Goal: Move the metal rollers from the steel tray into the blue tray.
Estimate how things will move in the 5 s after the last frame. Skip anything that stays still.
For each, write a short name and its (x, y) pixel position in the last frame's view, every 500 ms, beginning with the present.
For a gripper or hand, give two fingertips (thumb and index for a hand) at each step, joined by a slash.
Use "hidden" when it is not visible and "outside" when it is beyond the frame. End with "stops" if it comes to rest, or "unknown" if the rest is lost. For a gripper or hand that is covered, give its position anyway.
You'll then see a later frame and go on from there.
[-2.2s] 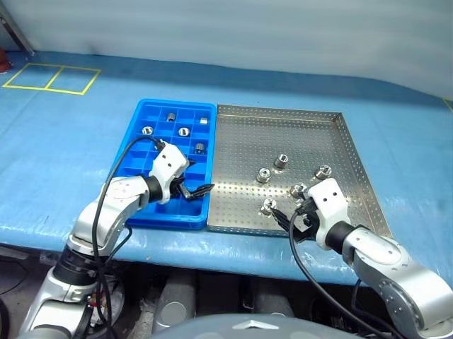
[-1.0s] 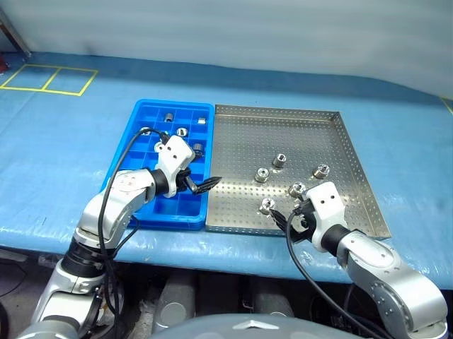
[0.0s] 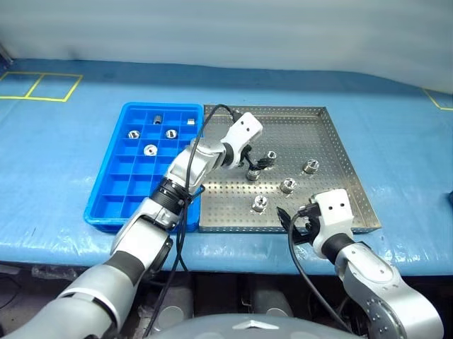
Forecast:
silver metal roller: (253, 173) (251, 173) (242, 164) (202, 117) (152, 145) hidden (131, 164) (125, 167) (118, 171) (119, 170) (126, 167)
silver metal roller: (260, 203) (258, 203) (257, 203) (258, 203) hidden hidden (265, 205) (261, 204) (255, 203) (256, 195) (221, 157)
silver metal roller: (270, 157) (268, 157) (267, 157) (268, 157) (284, 162) (287, 162) (279, 160) (271, 158) (265, 156) (265, 156) (271, 158)
silver metal roller: (287, 185) (286, 185) (285, 184) hidden (303, 192) (304, 193) (296, 189) (289, 186) (283, 183) (283, 183) hidden
silver metal roller: (311, 167) (309, 166) (308, 165) hidden (326, 173) (329, 175) (321, 171) (313, 167) (305, 163) (306, 164) (312, 167)
dark metal roller: hidden hidden hidden (321, 203) (335, 213) (337, 215) hidden hidden hidden hidden (327, 207)
left gripper: (258, 141)/(275, 160) (253, 155)/(266, 170) (240, 158)/(250, 168) (196, 113)/(211, 119) (142, 142)/(160, 144) (125, 150)/(162, 150) (229, 146)/(254, 161) (255, 165)/(271, 186) (254, 189)/(265, 214) (256, 187)/(266, 203) (215, 152)/(230, 159)
right gripper: (277, 207)/(311, 198) (275, 203)/(309, 194) (270, 197)/(304, 188) (248, 180)/(280, 168) (221, 185)/(247, 166) (225, 192)/(252, 175) (263, 196)/(294, 186) (275, 197)/(309, 189) (278, 197)/(314, 191) (275, 194)/(310, 187) (247, 183)/(279, 170)

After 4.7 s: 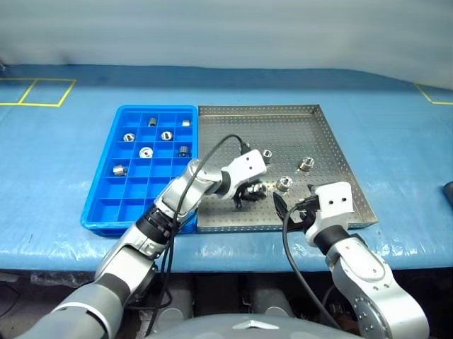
silver metal roller: (120, 170) (130, 165) hidden hidden (138, 162) (120, 170) stops
silver metal roller: (258, 190) (197, 136) (166, 160) hidden (154, 185) (139, 192) stops
silver metal roller: (265, 156) (275, 159) (291, 164) (297, 166) (286, 163) (266, 156) (265, 160) (267, 185) (255, 190) (255, 193) (255, 195)
silver metal roller: (284, 184) hidden (311, 196) (314, 197) hidden (285, 183) (283, 183) (283, 183) hidden (282, 182) (281, 182)
silver metal roller: (306, 164) (316, 169) (334, 178) (340, 181) (328, 175) (307, 164) (304, 163) hidden (305, 163) stops
dark metal roller: hidden (327, 207) (342, 218) (346, 222) (336, 215) hidden hidden hidden hidden hidden (316, 200)
left gripper: (256, 182)/(267, 194) (188, 132)/(205, 136) (156, 155)/(174, 158) (146, 157)/(182, 164) (221, 133)/(251, 149) (261, 140)/(281, 155) (252, 142)/(268, 155) (249, 142)/(266, 156) (250, 142)/(268, 156) (255, 164)/(272, 183) (255, 182)/(266, 204)
right gripper: (273, 192)/(308, 185) (230, 177)/(259, 160) (218, 187)/(242, 164) (217, 191)/(241, 169) (244, 191)/(274, 175) (260, 194)/(293, 183) (260, 193)/(294, 183) (257, 193)/(290, 182) (256, 195)/(289, 183) (259, 201)/(291, 188) (262, 207)/(294, 195)
human hand: outside outside outside outside outside (360, 180)/(354, 168) (269, 166)/(257, 150) (270, 192)/(261, 177) (263, 198)/(251, 173) outside outside

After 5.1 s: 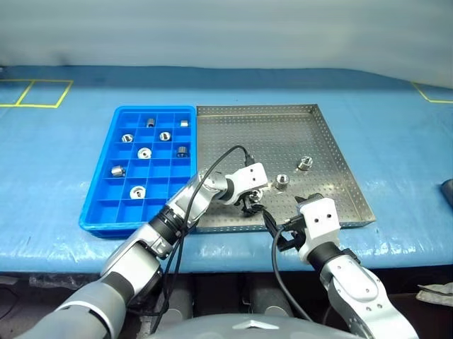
silver metal roller: (118, 171) (117, 172) (119, 170) hidden (160, 155) (140, 162) (120, 170) (110, 176) stops
silver metal roller: (137, 193) (137, 193) (138, 192) hidden (173, 178) (156, 184) (138, 189) (129, 194) stops
silver metal roller: (255, 196) (255, 191) (216, 138) (156, 157) (142, 183) (125, 198) (108, 214) (99, 222) stops
silver metal roller: (281, 182) (280, 182) (285, 184) (306, 193) (317, 199) (300, 191) (283, 183) (276, 172) (277, 148) (270, 152) (270, 153)
silver metal roller: (305, 163) (304, 163) (310, 166) (334, 178) (347, 185) (327, 175) (307, 165) (297, 161) stops
dark metal roller: (316, 200) (315, 199) (322, 204) (341, 218) (352, 226) (334, 214) (317, 202) (309, 196) hidden hidden hidden
left gripper: (254, 186)/(265, 208) (254, 183)/(263, 196) (211, 132)/(227, 139) (148, 154)/(166, 157) (147, 173)/(166, 176) (205, 168)/(222, 178) (262, 163)/(279, 179) (271, 166)/(286, 183) (269, 167)/(283, 184) (268, 167)/(283, 184) (263, 125)/(282, 138)
right gripper: (263, 208)/(294, 196) (261, 203)/(294, 191) (234, 188)/(263, 169) (201, 192)/(222, 167) (193, 205)/(212, 178) (225, 205)/(250, 185) (258, 205)/(289, 192) (266, 203)/(300, 194) (263, 199)/(297, 188) (261, 200)/(294, 188) (259, 197)/(292, 186)
human hand: outside outside outside outside outside outside (440, 268)/(431, 256) (294, 170)/(287, 159) (297, 165)/(293, 151) (389, 214)/(386, 203) outside

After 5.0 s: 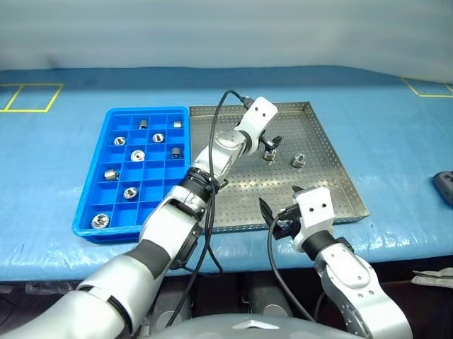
silver metal roller: (111, 174) (108, 176) (109, 176) (124, 168) (128, 166) (131, 165) (137, 162) (144, 160) (172, 152) (184, 149) (169, 153)
silver metal roller: (130, 193) (128, 194) (128, 194) (141, 187) (145, 185) (146, 184) hidden hidden (190, 172) (194, 170) (181, 174)
silver metal roller: (101, 221) (98, 223) (98, 222) (111, 212) (115, 209) (117, 208) (123, 204) (128, 201) hidden hidden hidden
silver metal roller: (270, 153) (266, 153) (268, 153) (281, 155) (285, 156) (282, 154) (245, 146) (209, 139) (199, 146) (215, 150) (206, 157)
silver metal roller: (299, 160) (296, 160) hidden hidden (315, 166) (318, 167) (325, 171) (333, 175) (365, 197) (379, 207) hidden
dark metal roller: hidden hidden hidden hidden hidden hidden hidden (340, 217) (366, 240) (377, 252) hidden
left gripper: (263, 125)/(282, 138) (254, 139)/(270, 155) (273, 85)/(294, 110) (223, 128)/(255, 146) (227, 159)/(252, 180) (234, 169)/(258, 194) (212, 165)/(240, 186) (191, 160)/(221, 178) (174, 166)/(205, 181) (183, 166)/(213, 183) (202, 167)/(230, 188)
right gripper: (259, 197)/(292, 186) (258, 196)/(292, 186) (275, 155)/(317, 153) (273, 143)/(312, 143) (275, 149)/(307, 149) (276, 146)/(292, 147) (239, 143)/(254, 139) (202, 140)/(215, 131) (192, 148)/(205, 138) (207, 151)/(222, 142) (237, 152)/(259, 149)

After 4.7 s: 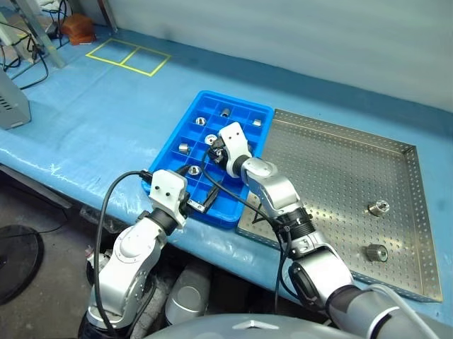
silver metal roller: (184, 148) (160, 156) (135, 164) (122, 168) (121, 168) (126, 167) (139, 161) (148, 157) (144, 159) (140, 160) (124, 167)
silver metal roller: (194, 170) (172, 177) (150, 184) (139, 187) (138, 187) (142, 186) (154, 181) (162, 178) (159, 179) (156, 180) (142, 187)
silver metal roller: hidden hidden (115, 208) (108, 213) (108, 213) (111, 210) (123, 203) (131, 198) (129, 200) (127, 201) (115, 210)
silver metal roller: (219, 153) (197, 159) (174, 165) (161, 169) (161, 169) (165, 168) (177, 164) (186, 162) (183, 162) (180, 163) (166, 166)
silver metal roller: (379, 208) hidden hidden hidden hidden hidden (229, 149) (211, 161) (205, 169) (199, 178) (186, 182)
dark metal roller: (377, 253) hidden hidden hidden hidden hidden (336, 217) (345, 225) hidden hidden hidden
left gripper: (190, 165)/(219, 185) (210, 168)/(238, 190) (231, 171)/(257, 194) (241, 176)/(265, 203) (239, 175)/(264, 203) (224, 171)/(251, 194) (198, 171)/(228, 190) (195, 178)/(225, 200) (212, 181)/(239, 207) (229, 184)/(253, 213) (243, 182)/(266, 214)
right gripper: (210, 153)/(226, 145) (255, 150)/(281, 152) (300, 147)/(337, 158) (307, 156)/(344, 170) (303, 155)/(330, 165) (274, 148)/(291, 150) (220, 149)/(236, 142) (217, 161)/(234, 154) (248, 166)/(272, 163) (279, 170)/(310, 173) (299, 181)/(331, 185)

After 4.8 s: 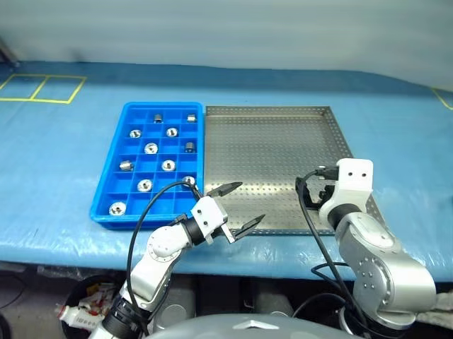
silver metal roller: (126, 166) (120, 168) (115, 171) (118, 169) (121, 168) (135, 160) (164, 151) (199, 145) (207, 143) (206, 144) (194, 145)
silver metal roller: (144, 186) (139, 188) (134, 190) (137, 189) (139, 187) (152, 181) (177, 173) (207, 168) (214, 167) (214, 167) (204, 169)
silver metal roller: (118, 209) (112, 212) (107, 215) (109, 214) (112, 212) (125, 203) (148, 190) (178, 177) (185, 177) (185, 177) (174, 180)
silver metal roller: (168, 165) (162, 167) (156, 169) (159, 167) (162, 167) (175, 163) (203, 157) (244, 150) hidden hidden hidden
silver metal roller: (188, 182) (183, 183) (178, 184) (180, 183) (182, 182) (191, 181) hidden hidden hidden hidden hidden
dark metal roller: hidden hidden (314, 200) (300, 187) (282, 169) (233, 158) (201, 171) (198, 184) (206, 184) (206, 184) (196, 186)
left gripper: (243, 183)/(265, 215) (245, 180)/(268, 212) (246, 178)/(270, 209) (236, 170)/(262, 197) (225, 160)/(254, 183) (177, 162)/(212, 175) (152, 173)/(191, 181) (154, 176)/(194, 185) (161, 169)/(200, 182) (163, 169)/(202, 182) (170, 169)/(208, 182)
right gripper: (298, 177)/(332, 182) (299, 187)/(329, 189) (301, 197)/(326, 196) (288, 187)/(308, 179) (273, 172)/(288, 160) (225, 161)/(239, 150) (194, 176)/(208, 164) (195, 191)/(207, 177) (202, 191)/(214, 176) (202, 192)/(215, 174) (213, 184)/(230, 165)
human hand: outside outside outside outside outside outside (384, 180)/(375, 174) (243, 153)/(241, 146) (271, 143)/(268, 138) (357, 206)/(355, 198) (285, 173)/(282, 163)

